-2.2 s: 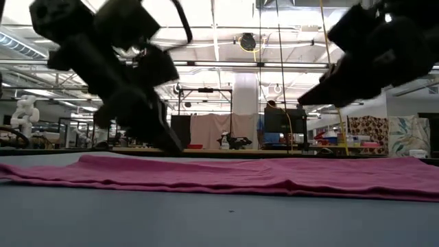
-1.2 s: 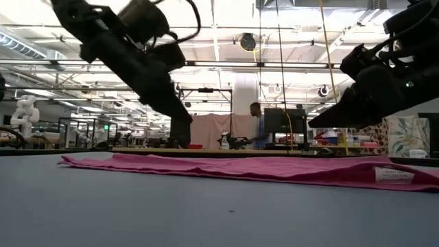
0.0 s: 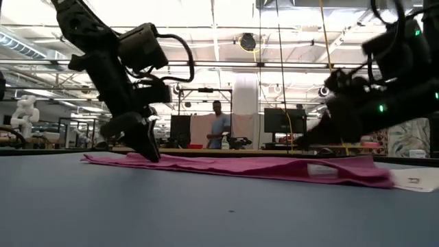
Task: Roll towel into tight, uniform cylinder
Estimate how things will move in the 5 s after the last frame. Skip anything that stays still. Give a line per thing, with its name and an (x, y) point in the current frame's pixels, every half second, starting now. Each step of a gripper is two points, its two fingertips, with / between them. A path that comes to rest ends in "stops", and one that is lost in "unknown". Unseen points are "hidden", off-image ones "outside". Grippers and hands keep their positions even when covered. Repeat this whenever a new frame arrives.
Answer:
pink towel: (252, 168) (252, 168) (248, 167) (244, 166) stops
robot's left gripper: (160, 156)/(158, 159) (151, 128)/(153, 127) (118, 165)/(119, 167) (132, 152)/(135, 155) (114, 144)/(121, 145) (110, 145)/(121, 149) (176, 115)/(174, 112) (216, 91)/(198, 94) (263, 137)/(246, 158) (262, 164)/(252, 179) (255, 174)/(254, 175)
robot's right gripper: (292, 148)/(292, 148) (291, 120)/(291, 120) (315, 166)/(315, 166) (311, 152)/(311, 152) (275, 121)/(275, 121) (281, 132)/(281, 132) (302, 129)/(300, 131) (306, 122)/(302, 128) (322, 129)/(316, 135) (326, 130)/(319, 135) (323, 111)/(317, 118)

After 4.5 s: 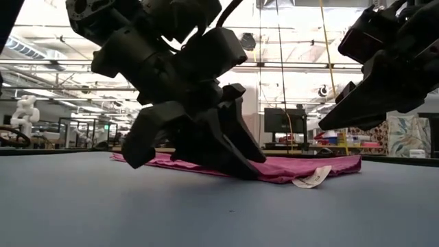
pink towel: (244, 166) (244, 166) (247, 162) (249, 160) (248, 160) (248, 161) (258, 156) (266, 152) (269, 153) stops
robot's left gripper: (262, 164)/(252, 179) (255, 174)/(254, 175) (267, 145)/(267, 145) (262, 149)/(262, 149) (262, 148)/(262, 148) (261, 149)/(261, 148) (257, 123)/(249, 115) (274, 114)/(278, 123) (278, 143)/(280, 150) (286, 147)/(286, 148) (286, 149)/(286, 149)
robot's right gripper: (326, 130)/(319, 135) (323, 111)/(317, 118) (306, 116)/(298, 116) (285, 167)/(282, 153) (269, 168)/(270, 157) (270, 164)/(270, 163) (279, 163)/(279, 163) (291, 129)/(291, 129) (295, 134)/(295, 134) (302, 139)/(302, 135) (306, 151)/(305, 146)

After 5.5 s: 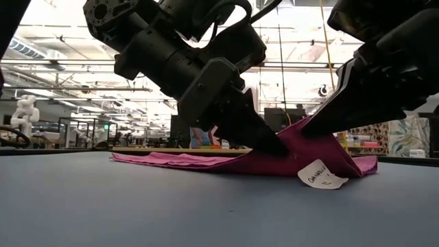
pink towel: (271, 155) (277, 153) (294, 151) (300, 150) (302, 150) (305, 150) (310, 151) (298, 159) (261, 169) (267, 145) (273, 134)
robot's left gripper: (287, 150)/(287, 150) (239, 137)/(237, 141) (132, 126)/(116, 140) (114, 147)/(98, 159) (123, 154)/(109, 164) (124, 158)/(115, 165) (127, 163)/(126, 163) (111, 138)/(111, 139) (58, 123)/(58, 123) (58, 86)/(57, 86) (90, 91)/(90, 91)
robot's right gripper: (301, 142)/(301, 142) (315, 140)/(315, 140) (375, 117)/(375, 117) (383, 117)/(383, 117) (387, 117)/(387, 117) (393, 117)/(392, 117) (396, 117)/(395, 117) (431, 105)/(430, 105) outside outside outside

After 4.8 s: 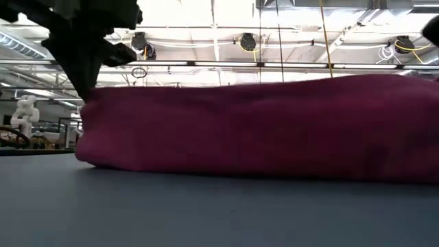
pink towel: (271, 130) (276, 139) (282, 148) (281, 153) (278, 156) (276, 159) (272, 157) (272, 156) (268, 160) stops
robot's left gripper: (86, 96)/(86, 96) (127, 98)/(127, 98) (141, 125)/(141, 125) (149, 128)/(149, 128) (154, 130)/(154, 130) (153, 135)/(153, 135) (133, 137)/(133, 137) (134, 137)/(134, 137) (140, 137)/(140, 137) stops
robot's right gripper: outside outside outside (428, 136)/(428, 136) (419, 144)/(419, 144) (407, 156)/(407, 156) (405, 153)/(405, 153) (401, 153)/(401, 152) (396, 142)/(392, 129) (406, 96)/(403, 93) (356, 126)/(356, 126)

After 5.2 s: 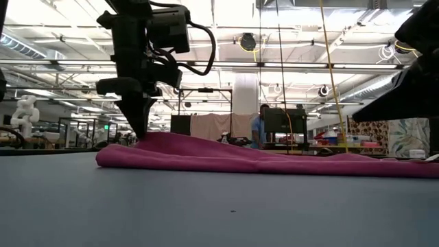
pink towel: (268, 161) (273, 164) (272, 164) (270, 165) (270, 165) (267, 165) (252, 168) (252, 168) (255, 171) stops
robot's left gripper: (143, 136)/(142, 136) (132, 135)/(129, 136) (137, 137)/(133, 138) (98, 163)/(93, 168) (101, 126)/(95, 128) (121, 161)/(116, 165) (128, 137)/(122, 144) (127, 129)/(126, 129) (130, 151)/(128, 156) (129, 129)/(129, 131) (124, 155)/(123, 159)
robot's right gripper: (353, 127)/(353, 127) (352, 133)/(352, 133) (346, 125)/(346, 125) (354, 139)/(354, 139) (316, 144)/(316, 144) (349, 188)/(349, 188) (309, 158)/(309, 158) (286, 148)/(286, 148) (284, 188)/(284, 188) (276, 138)/(276, 138) (290, 188)/(290, 188)

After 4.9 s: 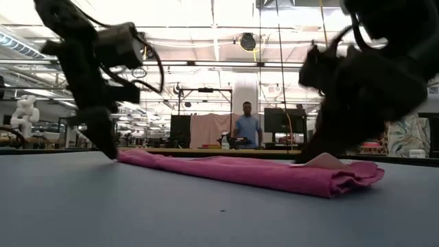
pink towel: (258, 173) (245, 175) (237, 177) (234, 177) (228, 178) (225, 179) stops
robot's left gripper: (117, 155)/(116, 159) (156, 145)/(157, 149) (172, 115)/(174, 115) (140, 153)/(140, 154) (158, 152)/(159, 155) (169, 121)/(172, 121) (166, 124)/(166, 124) (159, 132)/(159, 131) (158, 148)/(156, 148) (161, 150)/(159, 150) (156, 139)/(155, 139)
robot's right gripper: (293, 177)/(293, 177) (259, 187)/(260, 187) (262, 136)/(262, 136) (244, 160)/(244, 160) (233, 180)/(233, 180) (229, 178)/(229, 178) (251, 143)/(251, 143) (237, 150)/(237, 150) (230, 142)/(230, 142) (230, 143)/(230, 143) (228, 139)/(228, 139)

